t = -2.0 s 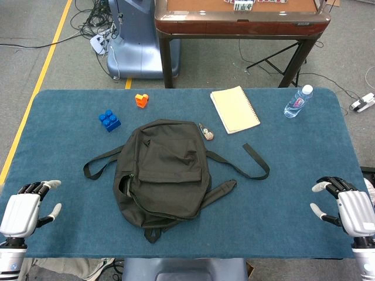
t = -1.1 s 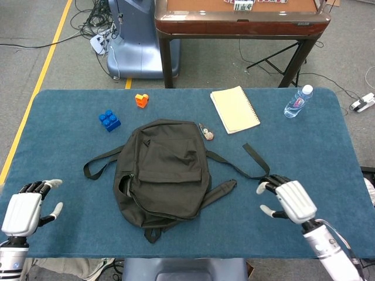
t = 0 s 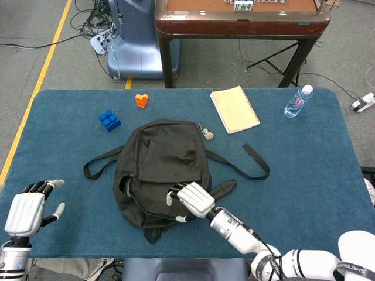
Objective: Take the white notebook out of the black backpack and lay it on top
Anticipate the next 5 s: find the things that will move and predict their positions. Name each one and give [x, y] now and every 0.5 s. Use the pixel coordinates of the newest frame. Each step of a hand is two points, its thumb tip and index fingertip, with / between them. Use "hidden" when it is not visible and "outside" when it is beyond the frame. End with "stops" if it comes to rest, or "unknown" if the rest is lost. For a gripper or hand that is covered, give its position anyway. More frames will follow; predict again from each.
left robot hand: [64, 203]/[64, 181] [64, 204]/[66, 183] [64, 204]/[65, 183] [67, 203]/[68, 181] [75, 197]/[77, 175] [127, 196]/[136, 176] [166, 202]/[177, 187] [163, 201]/[176, 182] [159, 196]/[174, 179] [154, 196]/[169, 179] [155, 196]/[171, 177]
right robot hand: [176, 218]/[169, 205] [174, 223]/[167, 209] [172, 221]/[165, 207] [173, 200]/[170, 193] [181, 180]/[178, 173] [197, 150]/[195, 143] [194, 140]/[192, 133] [196, 143]/[194, 136] [199, 145]/[196, 138] [200, 146]/[197, 139] [201, 147]/[198, 140]

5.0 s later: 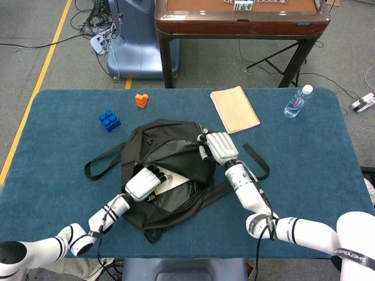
white notebook with yellow spine: [165, 174] [169, 172] [171, 171] [172, 168] [172, 166] [164, 164] [149, 159] [129, 142] [108, 127] [136, 145] [156, 161]
left robot hand: [155, 196]/[171, 177] [160, 191]/[168, 171] [161, 188]/[170, 170] [163, 181]/[167, 173] [164, 177]/[167, 172] [149, 169]/[150, 164] [126, 157]/[126, 152] [102, 139]/[101, 133] [100, 133]/[99, 127] [126, 153]/[125, 144] [130, 169]/[127, 146]
right robot hand: [201, 147]/[198, 140] [203, 139]/[202, 132] [201, 129]/[199, 123] [201, 130]/[199, 123] [203, 130]/[202, 124] [204, 133]/[202, 126] [203, 141]/[201, 134] [197, 162]/[193, 152] [196, 194]/[184, 168] [211, 181]/[199, 152] [236, 170]/[227, 139]

